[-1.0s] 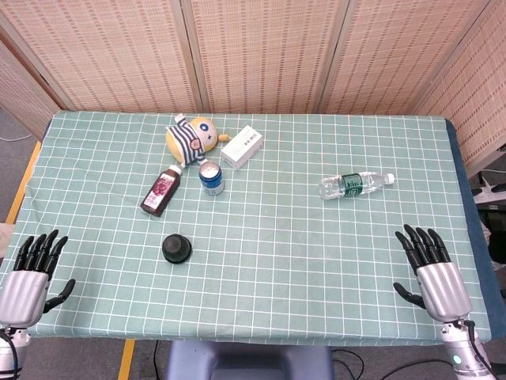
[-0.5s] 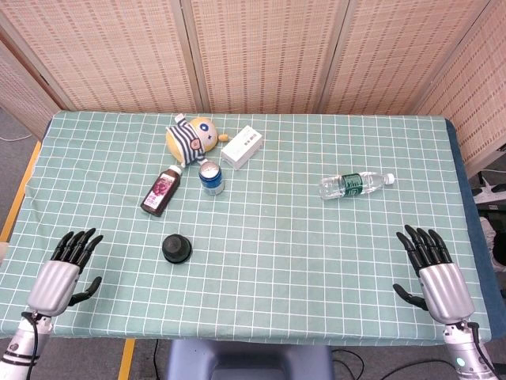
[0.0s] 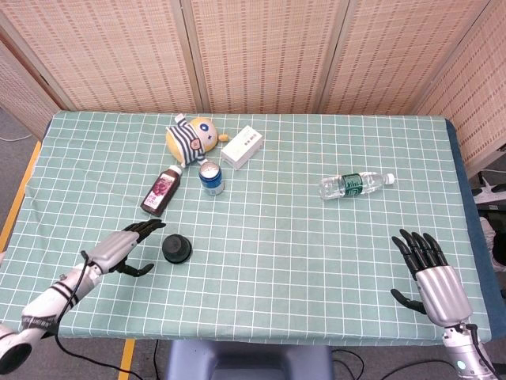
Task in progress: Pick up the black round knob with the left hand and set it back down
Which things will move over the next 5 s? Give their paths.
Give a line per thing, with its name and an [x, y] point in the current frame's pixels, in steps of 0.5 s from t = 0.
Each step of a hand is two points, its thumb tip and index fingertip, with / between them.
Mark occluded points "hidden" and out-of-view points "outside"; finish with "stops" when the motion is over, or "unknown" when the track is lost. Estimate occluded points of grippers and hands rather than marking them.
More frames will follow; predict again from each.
black round knob-shaped cup: [176, 248] [176, 248] [176, 248] [176, 249] [176, 251] [174, 253] [175, 249] [178, 223] [156, 182] [146, 189] [152, 221]
black round base with dice: [177, 249] [177, 249] [177, 249] [177, 250] [177, 252] [175, 255] [176, 251] [182, 225] [167, 182] [154, 189] [156, 222]
left robot hand: [153, 265]/[165, 225] [167, 260]/[190, 216] [170, 263]/[192, 225] [168, 267]/[188, 233] [168, 267]/[185, 237] [167, 269]/[182, 239] [168, 265]/[182, 234] [175, 240]/[183, 208] [158, 201]/[157, 166] [146, 208]/[149, 172] [149, 237]/[160, 206]

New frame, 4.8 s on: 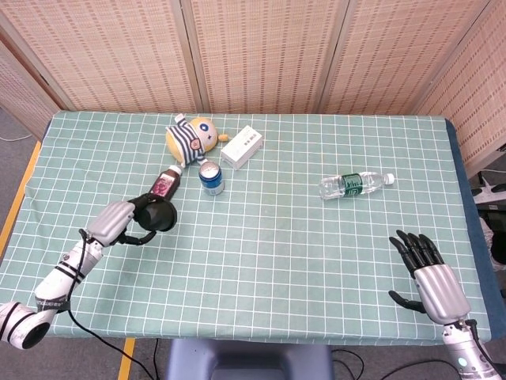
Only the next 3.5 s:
black round knob-shaped cup: [157, 215] [145, 230] [144, 240] [153, 244] [153, 246] [153, 245] [155, 243] [147, 234]
black round base with dice: [161, 216] [147, 231] [145, 242] [154, 246] [155, 247] [155, 246] [156, 244] [158, 243]
left robot hand: [155, 232]/[164, 199] [141, 246]/[153, 215] [139, 255]/[151, 225] [147, 258]/[161, 227] [147, 259]/[162, 227] [145, 256]/[162, 221] [148, 253]/[161, 224] [141, 246]/[152, 220]

